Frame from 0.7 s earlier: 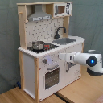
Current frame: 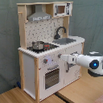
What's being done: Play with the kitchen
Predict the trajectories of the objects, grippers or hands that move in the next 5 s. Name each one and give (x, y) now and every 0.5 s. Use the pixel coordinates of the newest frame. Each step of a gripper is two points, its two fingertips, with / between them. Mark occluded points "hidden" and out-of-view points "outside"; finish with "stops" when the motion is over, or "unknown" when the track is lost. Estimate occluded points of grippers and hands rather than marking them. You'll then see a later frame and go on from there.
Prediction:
gripper: (63, 55)/(70, 56) (63, 56)/(70, 55) (63, 57)/(70, 56) (62, 57)/(69, 56) (61, 56)/(67, 55) (60, 55)/(66, 54) (59, 55)/(65, 53) (58, 56)/(64, 54) (61, 56)/(66, 54) (63, 55)/(69, 53) (64, 49)/(70, 47)

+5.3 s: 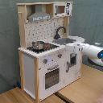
gripper: (65, 44)/(71, 43) (66, 37)/(71, 36) (66, 30)/(72, 29) (67, 24)/(73, 24) (67, 18)/(74, 18) (67, 16)/(73, 16) (65, 15)/(72, 15) (63, 13)/(70, 13) (60, 13)/(67, 13) (58, 13)/(64, 12) (56, 13)/(62, 13)

